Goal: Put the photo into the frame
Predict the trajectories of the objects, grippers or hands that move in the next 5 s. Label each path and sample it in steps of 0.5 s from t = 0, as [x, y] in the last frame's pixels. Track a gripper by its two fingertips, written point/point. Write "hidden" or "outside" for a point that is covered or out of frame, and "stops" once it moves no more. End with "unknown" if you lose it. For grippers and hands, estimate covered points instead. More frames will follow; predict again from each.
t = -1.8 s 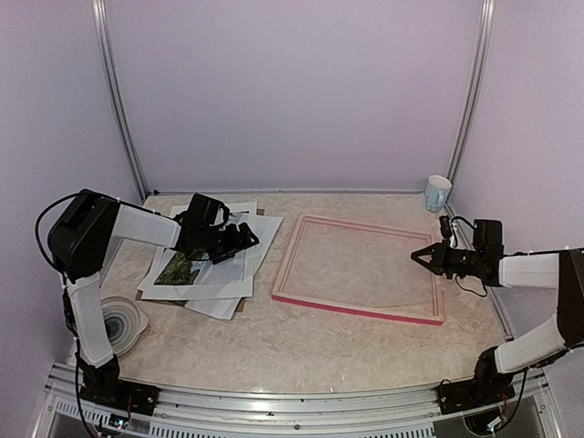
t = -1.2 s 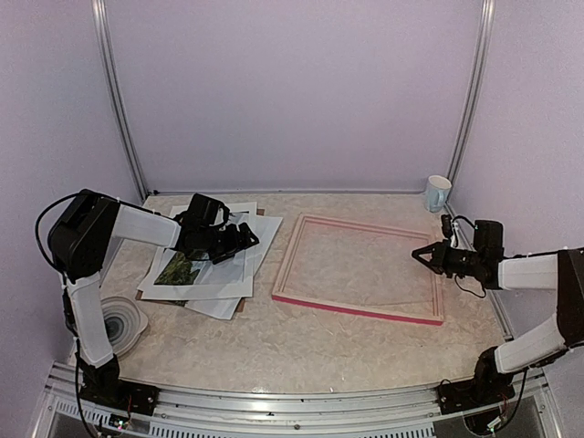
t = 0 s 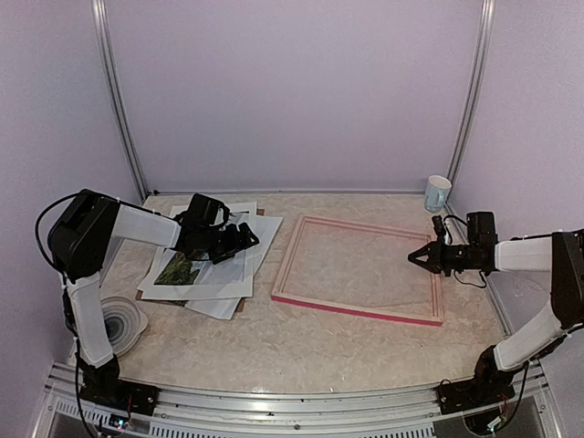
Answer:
robot's left gripper: [234, 255]/[258, 242] [234, 255]/[258, 242] [234, 254]/[258, 242] [234, 255]/[258, 242] [234, 255]/[258, 242] [234, 255]/[258, 242] [236, 255]/[259, 243] [241, 257]/[265, 245] [244, 258]/[268, 246] [248, 260]/[272, 248] [248, 261]/[272, 249]
robot's right gripper: [410, 257]/[411, 258] [411, 256]/[412, 257] [410, 254]/[411, 255] [408, 251]/[409, 252] [407, 245]/[408, 247] [407, 247]/[408, 248] [407, 249]/[408, 250] [409, 254]/[410, 255] [411, 247]/[413, 248] [411, 246]/[413, 248] [411, 252]/[413, 253]

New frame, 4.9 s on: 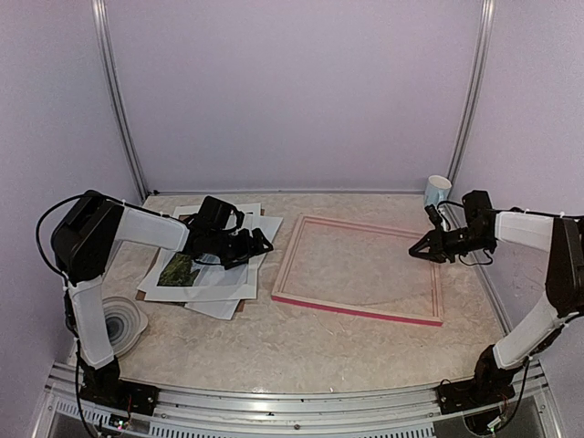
robot's right gripper: [411, 252]/[412, 253] [412, 251]/[414, 252] [413, 253]/[415, 254] [415, 254]/[417, 255] [416, 254]/[418, 256] [417, 254]/[419, 255] [418, 257]/[420, 258] [419, 257]/[421, 258] [418, 258]/[421, 260] [414, 261]/[418, 262] [414, 262]/[421, 265]

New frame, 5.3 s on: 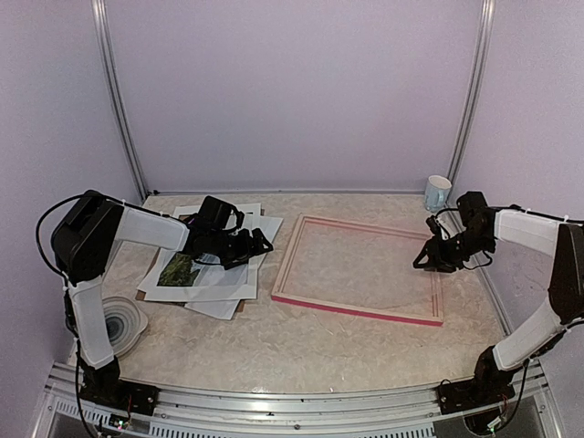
robot's left gripper: [248, 261]/[272, 249] [248, 261]/[272, 249] [248, 261]/[272, 249] [248, 261]/[272, 249] [247, 261]/[272, 249] [248, 261]/[273, 250] [247, 260]/[273, 249] [247, 260]/[272, 250] [240, 252]/[266, 241] [229, 229]/[258, 219] [202, 262]/[234, 252]
robot's right gripper: [414, 265]/[424, 268] [420, 268]/[432, 270] [426, 271]/[440, 273] [432, 271]/[448, 273] [441, 245]/[451, 248] [430, 241]/[438, 244] [429, 241]/[435, 242] [426, 240]/[432, 241] [417, 234]/[425, 236] [418, 214]/[435, 218] [344, 237]/[359, 238]

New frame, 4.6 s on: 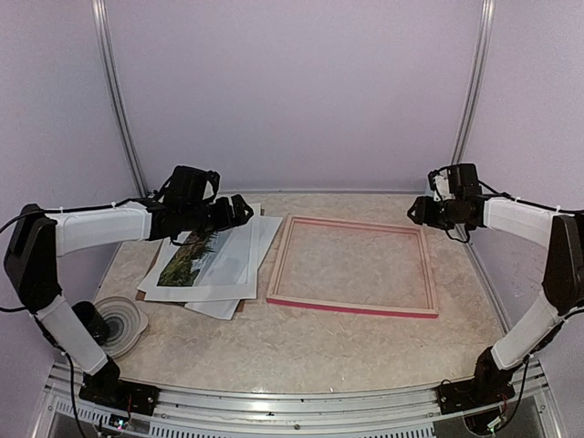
robot's left gripper: [223, 224]/[252, 213] [199, 263]/[230, 253] [183, 273]/[213, 261] [181, 281]/[211, 269] [184, 288]/[213, 276] [186, 296]/[215, 285] [190, 301]/[219, 291] [193, 301]/[222, 291] [195, 300]/[224, 290] [190, 296]/[219, 285] [179, 292]/[206, 278]
robot's right gripper: [408, 213]/[425, 217] [312, 250]/[327, 250] [251, 268]/[268, 268] [248, 269]/[266, 272] [242, 273]/[261, 277] [237, 275]/[256, 280] [238, 278]/[255, 284] [241, 279]/[253, 284] [238, 273]/[248, 278] stops

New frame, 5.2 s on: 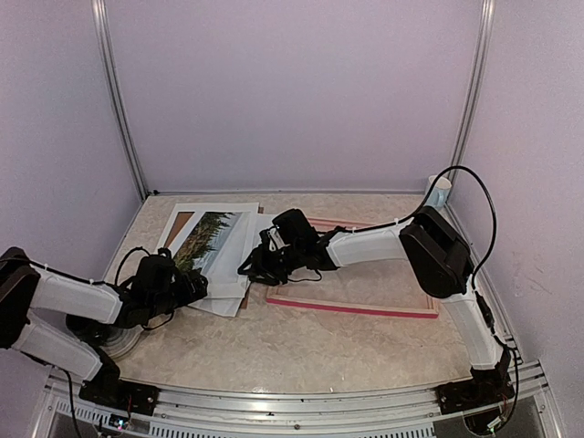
white mat border: [204, 250] [206, 247] [207, 247] [208, 247] [208, 247] [210, 248] [211, 248] [210, 247] [211, 246] [227, 245] [258, 241]
robot's left gripper: [177, 292]/[206, 280] [181, 290]/[209, 277] [182, 290]/[209, 278] [184, 290]/[210, 277] [186, 291]/[211, 278] [187, 292]/[212, 279] [191, 294]/[214, 281] [191, 294]/[214, 281] [190, 295]/[213, 282] [179, 285]/[202, 271] [179, 290]/[203, 277]
robot's right gripper: [241, 271]/[251, 277] [239, 263]/[252, 270] [246, 264]/[259, 270] [243, 265]/[257, 271] [243, 266]/[255, 273] [244, 269]/[257, 276] [245, 276]/[258, 283] [246, 278]/[253, 283] [250, 278]/[250, 278] [262, 269]/[262, 269] [292, 275]/[292, 275]

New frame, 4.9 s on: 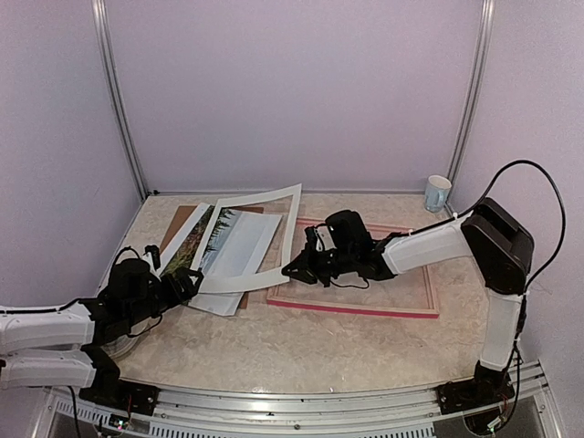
white mat border: [248, 242] [299, 239] [348, 236] [359, 239] [339, 248] [336, 254] stops
landscape photo: [216, 254] [216, 254] [216, 254] [214, 253] [207, 253] [203, 252] stops
robot's left gripper: [178, 289]/[202, 275] [183, 294]/[207, 281] [190, 294]/[215, 282] [194, 293]/[219, 281] [198, 293]/[224, 282] [211, 286]/[238, 274] [229, 273]/[258, 262] [233, 280]/[263, 272] [227, 291]/[257, 284] stops
robot's right gripper: [284, 271]/[284, 271] [323, 281]/[323, 281] [358, 267]/[358, 267] [358, 273]/[358, 273] [333, 288]/[335, 290] [330, 294]/[344, 305] [377, 230]/[404, 244] [384, 203]/[414, 203] [384, 226]/[410, 214] [389, 234]/[412, 221] [386, 241]/[408, 230]

